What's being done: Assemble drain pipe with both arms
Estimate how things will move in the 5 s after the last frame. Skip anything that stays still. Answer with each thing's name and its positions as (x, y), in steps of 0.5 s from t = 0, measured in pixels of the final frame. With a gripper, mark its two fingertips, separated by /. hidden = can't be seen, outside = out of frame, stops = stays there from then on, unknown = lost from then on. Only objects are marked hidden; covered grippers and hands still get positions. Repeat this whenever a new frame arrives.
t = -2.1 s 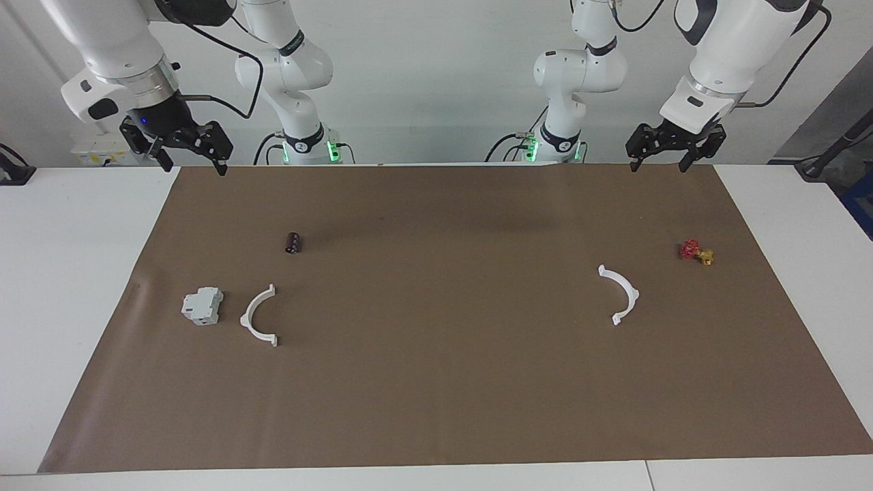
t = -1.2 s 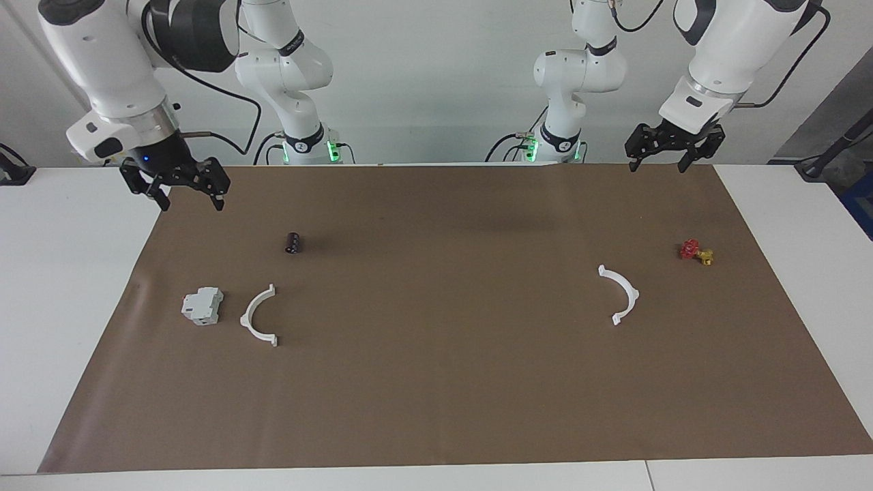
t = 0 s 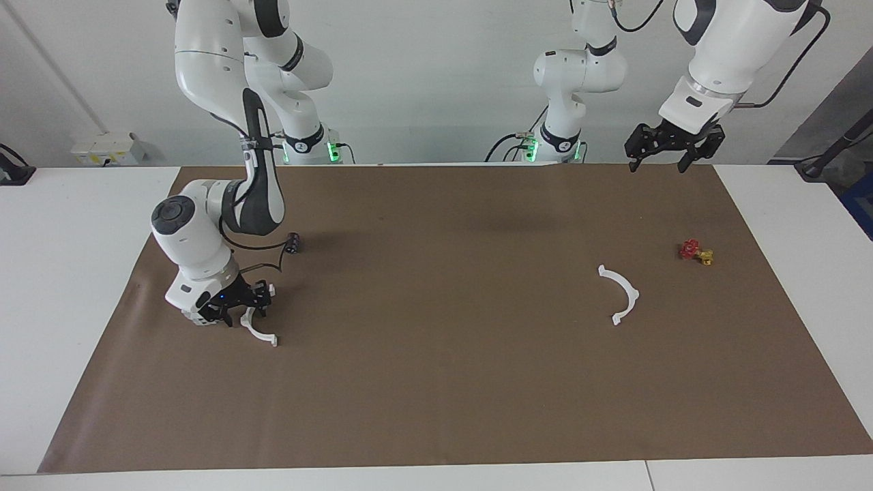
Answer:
white half-ring pipe clamp: (258, 315) (261, 315) (317, 313) (392, 304) (416, 300) (425, 296) stops
robot's left gripper: (638, 166)/(683, 166) (638, 166)/(683, 166) (638, 166)/(683, 166) (638, 166)/(683, 166) (638, 166)/(683, 166) (638, 166)/(683, 166) (638, 166)/(683, 166) (639, 170)/(685, 169) (644, 205)/(686, 202) (634, 262)/(669, 253) (630, 273)/(659, 260)
robot's right gripper: (230, 322)/(261, 313) (240, 325)/(249, 322) (303, 320)/(312, 318) (379, 308)/(387, 307) (400, 302)/(408, 302) (407, 299)/(415, 299) (409, 298)/(417, 298) (399, 288)/(434, 288) (291, 277)/(335, 278) (216, 231)/(260, 237) (163, 200)/(208, 205)

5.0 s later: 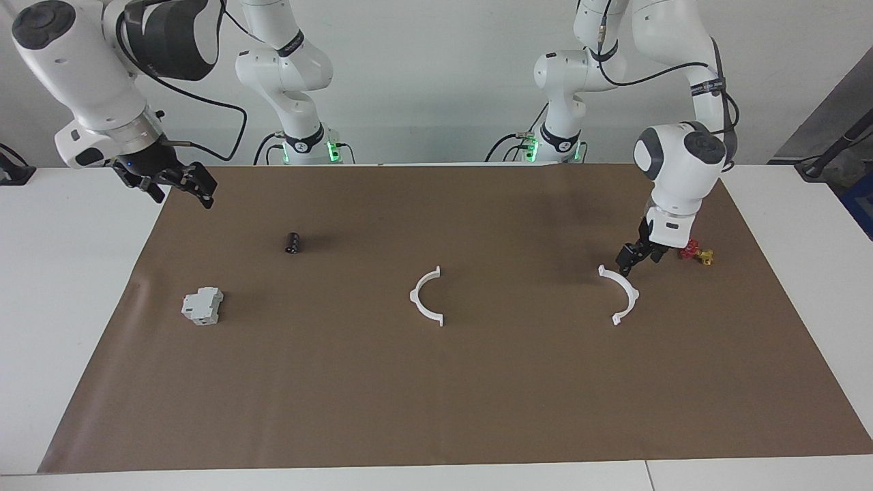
white half-ring pipe clamp: (622, 293) (622, 293) (622, 293) (622, 293) (621, 293) (621, 289) (595, 277) (549, 265) (497, 267) (475, 287) (462, 288)
robot's left gripper: (629, 273)/(658, 260) (614, 282)/(640, 267) (614, 287)/(639, 271) (615, 287)/(638, 273) (622, 285)/(628, 281) (623, 283)/(625, 281) (620, 262)/(622, 261) (542, 250)/(544, 248) (484, 265)/(486, 264) (471, 276)/(472, 274) (459, 275)/(461, 274)
robot's right gripper: (162, 199)/(208, 204) (153, 173)/(203, 179) (160, 174)/(210, 179) (164, 174)/(214, 179) stops

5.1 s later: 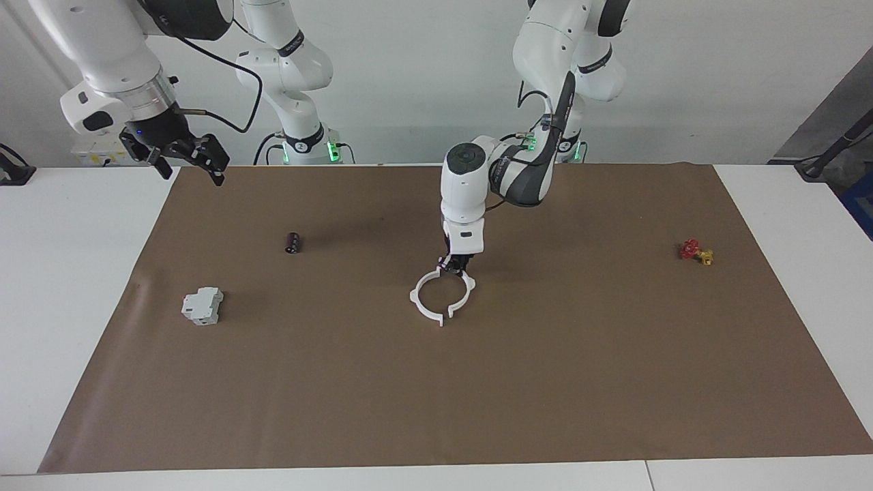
robot's left gripper: (457, 275)/(458, 273) (454, 277)/(455, 275) (458, 280)/(459, 278) (458, 280)/(459, 279) (457, 279)/(458, 277) (456, 279)/(457, 277) (456, 279)/(458, 277) (454, 280)/(456, 278) (453, 280)/(455, 279) (447, 287)/(459, 275) (444, 291)/(465, 268)

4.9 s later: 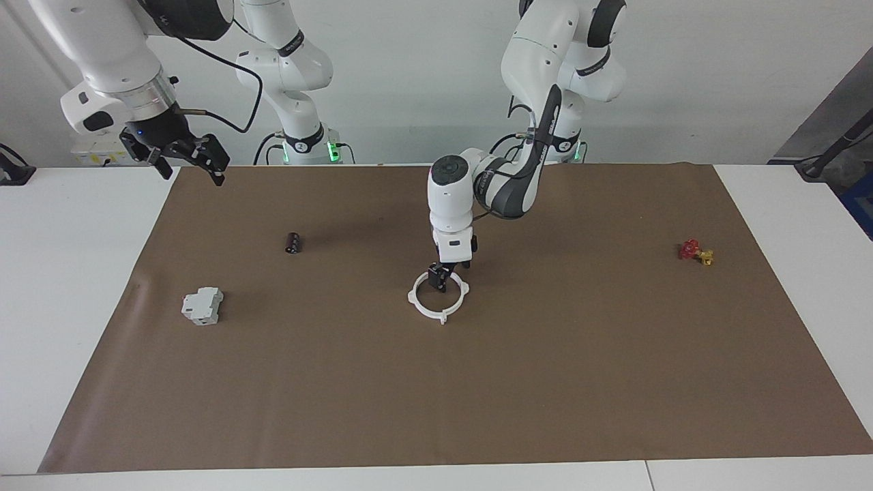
robot's left gripper: (443, 291)/(465, 268) (453, 283)/(476, 258) (527, 242)/(559, 219) (613, 191)/(654, 177) (654, 177)/(699, 174) (668, 178)/(713, 177) (663, 187)/(708, 187) (657, 188)/(703, 189) (651, 191)/(696, 189) (643, 200)/(688, 198) (632, 204)/(678, 201)

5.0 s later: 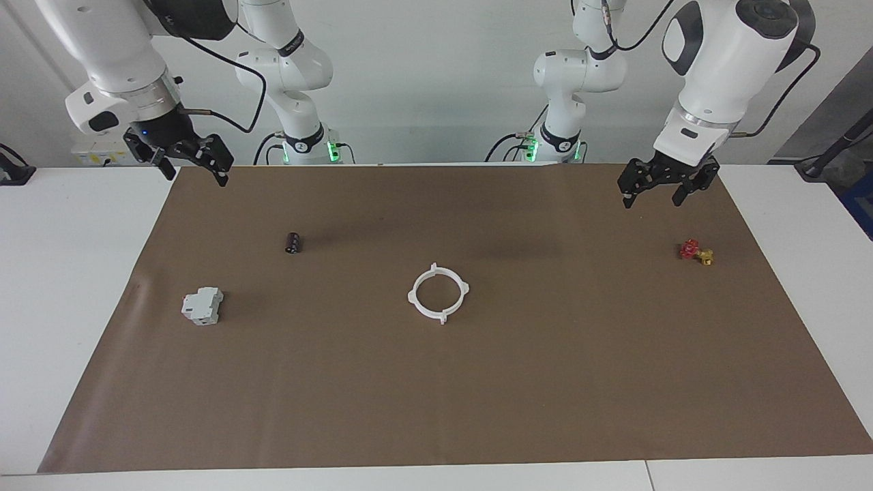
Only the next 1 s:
robot's left gripper: (632, 204)/(678, 201) (649, 188)/(695, 186) (657, 183)/(704, 182)

